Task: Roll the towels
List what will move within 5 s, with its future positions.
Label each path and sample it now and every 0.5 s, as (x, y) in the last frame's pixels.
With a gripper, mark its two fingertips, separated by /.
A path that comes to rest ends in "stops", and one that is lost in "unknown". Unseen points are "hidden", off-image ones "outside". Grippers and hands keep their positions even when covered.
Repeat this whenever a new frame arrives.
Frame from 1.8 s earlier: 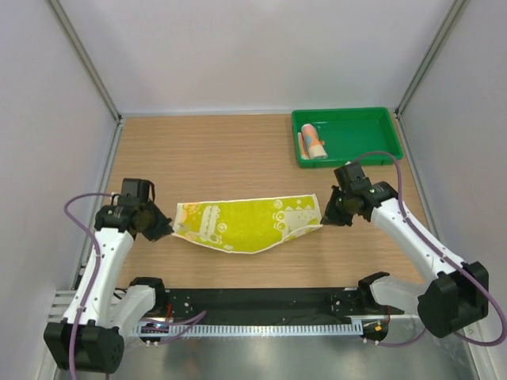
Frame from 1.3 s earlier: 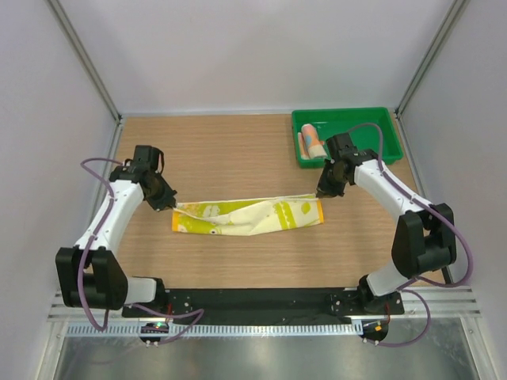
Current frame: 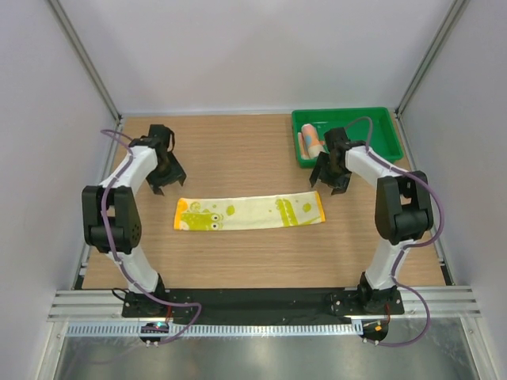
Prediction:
robot's left gripper: (164, 193)/(180, 184) (182, 215)/(190, 210) (185, 228)/(192, 223) (184, 229)/(190, 225) (184, 229)/(190, 225) (184, 229)/(190, 225) (184, 229)/(190, 225) (181, 228)/(186, 224) stops
robot's right gripper: (314, 186)/(332, 193) (296, 192)/(296, 192) (292, 218)/(292, 218) (292, 217)/(292, 217) (224, 220)/(224, 220) (194, 230)/(194, 230) (213, 229)/(213, 229) (243, 231)/(243, 231) (274, 223)/(274, 223) (311, 222)/(311, 222) (329, 209)/(340, 216)

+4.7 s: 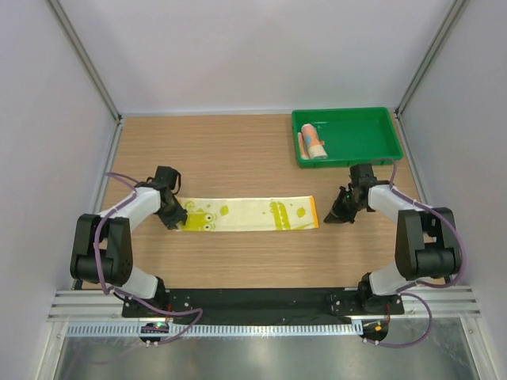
yellow-green patterned towel: (242, 215) (242, 215) (242, 215) (249, 215) (258, 215) (269, 216) (254, 213) (247, 216) (240, 219) stops
robot's left gripper: (177, 227)/(183, 223) (175, 221)/(190, 211) (170, 214)/(189, 205) (171, 216)/(190, 207) (172, 218)/(190, 210) (167, 218)/(186, 211) (165, 217)/(184, 209) (163, 216)/(183, 209) (161, 216)/(181, 209) (164, 217)/(184, 210) (195, 225)/(211, 220)
robot's right gripper: (326, 221)/(326, 221) (324, 210)/(337, 220) (313, 228)/(323, 238) (313, 225)/(317, 228) (328, 224)/(329, 224) (341, 207)/(342, 207) (274, 183)/(275, 183) (233, 193)/(233, 193) (206, 226)/(220, 221) (211, 222)/(234, 215) (265, 219)/(286, 217)

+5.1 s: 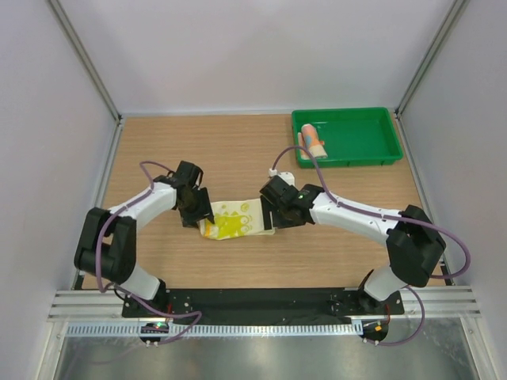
yellow-green patterned towel: (237, 218) (236, 216) (234, 213) (234, 211) (232, 212) (229, 214) (226, 216) (225, 216) (228, 217) (233, 218) (233, 218)
robot's left gripper: (200, 226)/(213, 222) (208, 210)/(211, 209) (211, 206)/(211, 205) (219, 187)/(219, 187) (205, 204)/(207, 203) (197, 205)/(200, 204) (184, 230)/(197, 226) (184, 222)/(198, 217) (189, 208)/(201, 205) (206, 186)/(221, 187) (217, 202)/(232, 204)
robot's right gripper: (268, 225)/(289, 223) (271, 228)/(291, 224) (270, 229)/(290, 225) (270, 229)/(289, 225) (266, 227)/(285, 223) (251, 215)/(267, 213) (249, 215)/(260, 214) (250, 215)/(250, 215) (263, 229)/(263, 229) (253, 201)/(257, 202) (267, 215)/(269, 215)

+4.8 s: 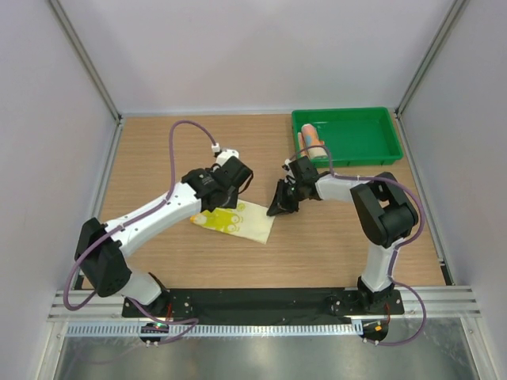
yellow-green patterned towel: (233, 218) (234, 218) (234, 218) (235, 219) (237, 219) (234, 218) (234, 218) (237, 220) (244, 223) (242, 226) (238, 229)
robot's left gripper: (212, 198)/(228, 200) (239, 219)/(252, 224) (259, 233)/(271, 240) (260, 240)/(272, 246) (268, 240)/(269, 241) (263, 241)/(263, 241) (264, 238)/(265, 238) (265, 238)/(265, 238) (267, 242)/(267, 242) (247, 237)/(247, 237) (242, 244)/(243, 244)
robot's right gripper: (268, 214)/(270, 214) (269, 212)/(275, 214) (298, 185)/(305, 189) (303, 194)/(310, 199) (300, 195)/(309, 201) (274, 217)/(288, 224) (271, 218)/(279, 222) (274, 213)/(281, 216) (293, 190)/(312, 197) (277, 200)/(293, 204) (257, 213)/(262, 214)

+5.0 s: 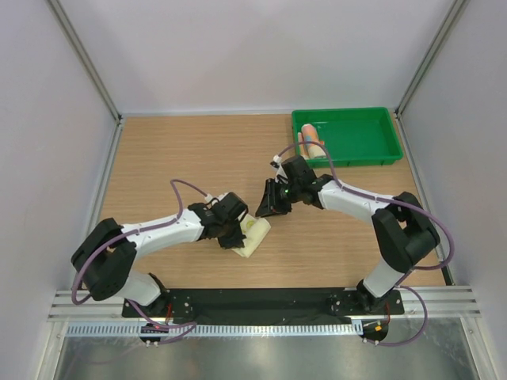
yellow-green patterned towel: (238, 229) (237, 230) (236, 230) (233, 230) (231, 224) (230, 218) (229, 217) (228, 218) (227, 219) (230, 221) (231, 223)
robot's left gripper: (242, 245)/(242, 245) (239, 248)/(239, 248) (239, 248)/(239, 247) (230, 249)/(235, 247) (229, 232)/(240, 233) (238, 229)/(250, 233) (241, 229)/(253, 235) (245, 230)/(247, 231) (246, 236)/(248, 237) stops
robot's right gripper: (257, 214)/(261, 215) (251, 221)/(255, 222) (245, 229)/(248, 230) (242, 232)/(245, 233) (238, 228)/(240, 228) (236, 208)/(239, 208) (236, 209)/(239, 209) (240, 209)/(243, 210) (255, 190)/(269, 193) (253, 221)/(266, 225) (257, 224)/(260, 225)

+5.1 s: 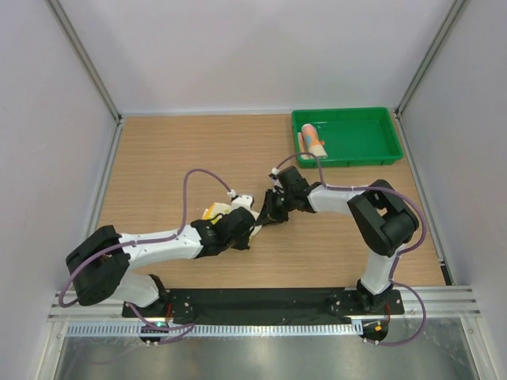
yellow-green patterned towel: (231, 223) (231, 228) (224, 231) (217, 234) (209, 237) (206, 240) (203, 243) (203, 246) (203, 253) (202, 253) (204, 257)
robot's left gripper: (246, 238)/(248, 239) (243, 245)/(245, 245) (242, 247)/(243, 247) (231, 248)/(232, 247) (226, 251)/(227, 250) (225, 252)/(225, 251) (224, 250)/(225, 249) (227, 250)/(228, 249) (226, 247)/(226, 246) (222, 252)/(223, 251) (221, 239)/(221, 238)
robot's right gripper: (258, 224)/(259, 224) (264, 206)/(273, 207) (280, 201)/(290, 202) (263, 216)/(270, 216) (236, 233)/(239, 233) (223, 233)/(226, 233) (226, 206)/(237, 208) (226, 231)/(237, 232) (215, 239)/(224, 239) (224, 241)/(231, 243) (218, 251)/(222, 251)

